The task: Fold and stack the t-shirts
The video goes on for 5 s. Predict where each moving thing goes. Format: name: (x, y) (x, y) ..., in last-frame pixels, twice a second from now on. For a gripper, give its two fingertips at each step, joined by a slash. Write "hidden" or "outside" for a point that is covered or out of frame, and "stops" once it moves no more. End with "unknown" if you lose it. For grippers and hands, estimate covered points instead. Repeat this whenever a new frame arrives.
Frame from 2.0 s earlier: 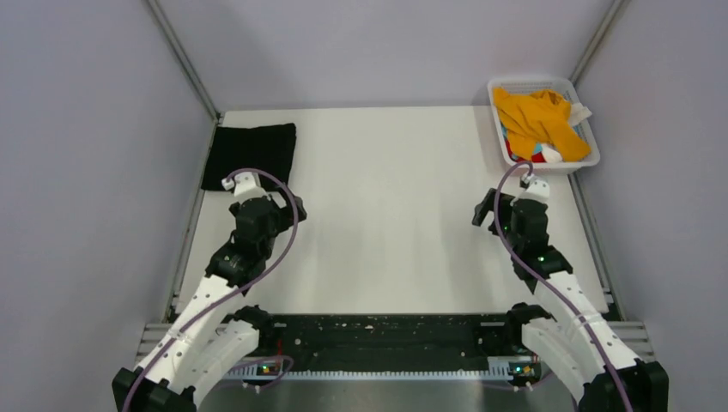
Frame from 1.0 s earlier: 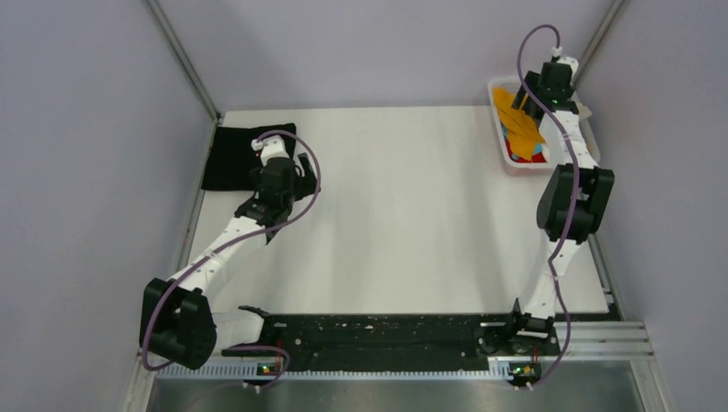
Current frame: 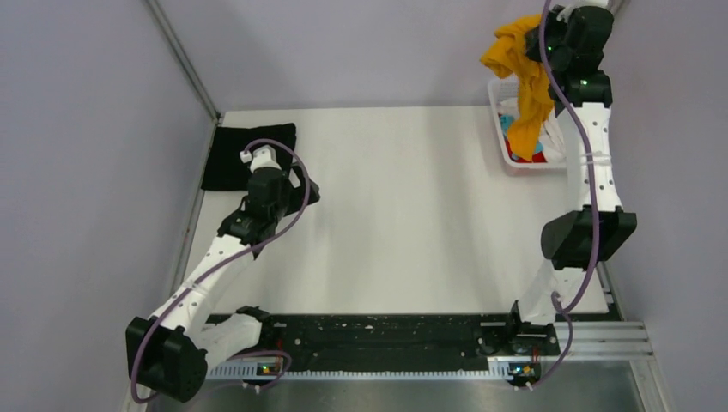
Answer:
orange t-shirt: (527, 82) (392, 117) (341, 191) (369, 226) (375, 233) (375, 233) (375, 233) (367, 225) (362, 183) (371, 203) (406, 207)
robot's left gripper: (287, 199)/(316, 186) (288, 202)/(317, 190) (287, 209)/(315, 197) (285, 238)/(314, 226) (287, 268)/(312, 254) (291, 258)/(304, 250) (291, 251)/(291, 251) (283, 225)/(283, 225) (237, 177)/(237, 177) (237, 162)/(237, 162) (286, 194)/(312, 180)
robot's right gripper: (524, 34)/(525, 34) (385, 62)/(385, 62) (383, 167)/(383, 167) (446, 201)/(479, 201) (407, 228)/(429, 210) (384, 237)/(394, 213) (388, 227)/(390, 223) (410, 188)/(411, 187) (475, 135)/(476, 135) (497, 132)/(498, 131) (459, 165)/(479, 167)

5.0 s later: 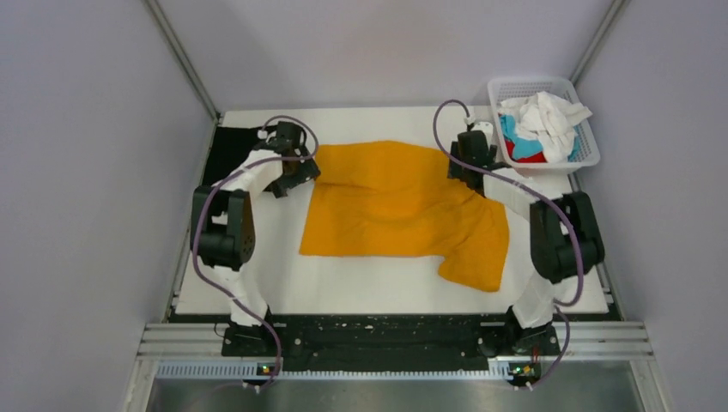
orange t-shirt: (408, 207) (407, 199) (407, 199) (407, 199) (407, 199) (396, 206) (396, 206) (394, 202) (383, 176) (394, 150) (403, 219)
robot's left gripper: (287, 193)/(313, 179) (278, 210)/(305, 193) (289, 257)/(308, 244) (302, 247)/(311, 240) (314, 240)/(314, 240) (288, 243)/(288, 243) (287, 241)/(287, 241) (288, 239)/(288, 239) (279, 170)/(279, 170) (177, 104)/(177, 104) (146, 134)/(146, 134)
robot's right gripper: (456, 169)/(479, 171) (465, 159)/(499, 169) (480, 208)/(512, 223) (480, 215)/(513, 230) (485, 220)/(518, 236) (486, 249)/(515, 267) (465, 293)/(480, 299) (467, 290)/(468, 290) (489, 169)/(490, 169) (622, 45)/(622, 46) (634, 46)/(635, 46)

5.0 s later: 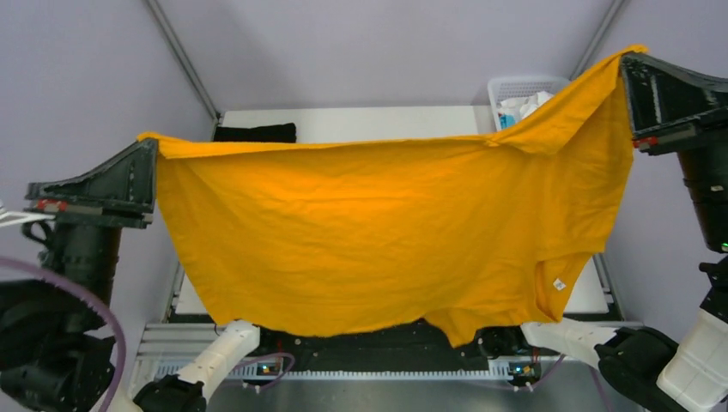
orange t-shirt: (404, 224) (389, 245) (396, 239) (394, 233) (394, 233) (394, 233) (394, 233) (394, 233) (394, 231) (399, 216) (402, 209)
robot's left gripper: (153, 132)/(153, 132) (281, 145)/(281, 145) (304, 152)/(304, 152) (298, 139)/(318, 121) (319, 185)/(344, 172) (313, 218)/(339, 206) (312, 219)/(338, 207) (305, 207)/(332, 195) (306, 185)/(332, 176) (310, 168)/(335, 158) (297, 183)/(325, 171)
robot's right gripper: (626, 48)/(627, 48) (501, 104)/(502, 104) (463, 135)/(463, 135) (448, 116)/(474, 127) (429, 165)/(454, 175) (419, 154)/(442, 164) (401, 117)/(423, 125) (428, 146)/(457, 154) (448, 169)/(477, 176) (451, 147)/(478, 153) (450, 152)/(481, 156)

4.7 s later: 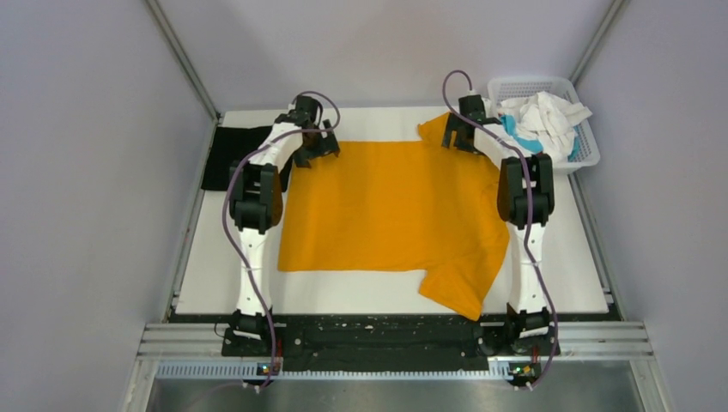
orange t-shirt: (402, 209) (402, 209) (402, 209) (402, 209) (402, 209) (402, 209) (401, 210) (398, 204) (397, 193) (397, 185) (397, 183)
robot's left gripper: (311, 166)/(336, 156) (280, 214)/(309, 199) (269, 273)/(284, 258) (278, 271)/(284, 264) (281, 264)/(281, 264) (282, 265)/(282, 265) (281, 266)/(281, 266) (284, 259)/(284, 259) (281, 222)/(281, 222) (281, 204)/(281, 204) (268, 197)/(288, 177)
robot's right gripper: (449, 147)/(477, 153) (448, 165)/(480, 169) (457, 207)/(490, 214) (462, 214)/(495, 222) (446, 258)/(479, 256) (455, 314)/(475, 311) (466, 310)/(467, 310) (465, 273)/(465, 273) (472, 209)/(473, 209) (467, 179)/(468, 179) (442, 158)/(472, 163)

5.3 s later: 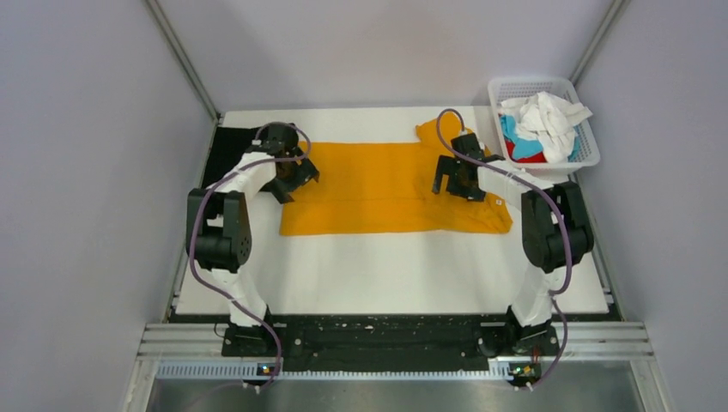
orange t-shirt: (397, 183) (399, 206) (398, 235) (396, 242) stops
robot's left gripper: (293, 199)/(315, 181) (299, 234)/(320, 215) (290, 272)/(312, 250) (273, 245)/(298, 223) (277, 199)/(294, 190) (282, 201)/(294, 194) (288, 198)/(289, 197) (287, 201)/(287, 201) (288, 200)/(288, 200) (289, 198)/(289, 198) (288, 211)/(288, 211)
robot's right gripper: (438, 192)/(468, 198) (442, 224)/(472, 232) (445, 251)/(475, 262) (443, 211)/(475, 221) (439, 186)/(471, 193) (442, 186)/(473, 194) (436, 184)/(465, 190) (428, 151)/(449, 152) (438, 161)/(449, 162) (447, 166)/(448, 166) (457, 186)/(458, 186)

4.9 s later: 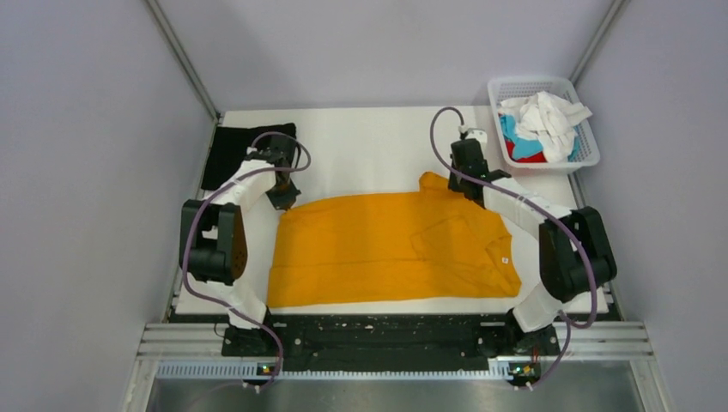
orange t-shirt: (395, 245) (392, 258) (392, 262) (392, 262) (391, 258) (381, 235) (384, 209) stops
robot's left gripper: (287, 208)/(287, 208) (284, 226)/(284, 226) (283, 238)/(283, 237) (258, 254)/(286, 233) (292, 248)/(320, 233) (308, 260)/(335, 245) (363, 274)/(390, 258) (364, 267)/(394, 256) (327, 284)/(354, 279) (345, 287)/(352, 285) (350, 287)/(350, 287)
robot's right gripper: (457, 182)/(458, 182) (475, 215)/(476, 215) (481, 242)/(482, 242) (453, 260)/(485, 266) (442, 257)/(472, 270) (429, 197)/(457, 206) (381, 138)/(405, 141) (372, 126)/(398, 124) (406, 229)/(436, 227) (416, 280)/(440, 280) (417, 297)/(428, 296)

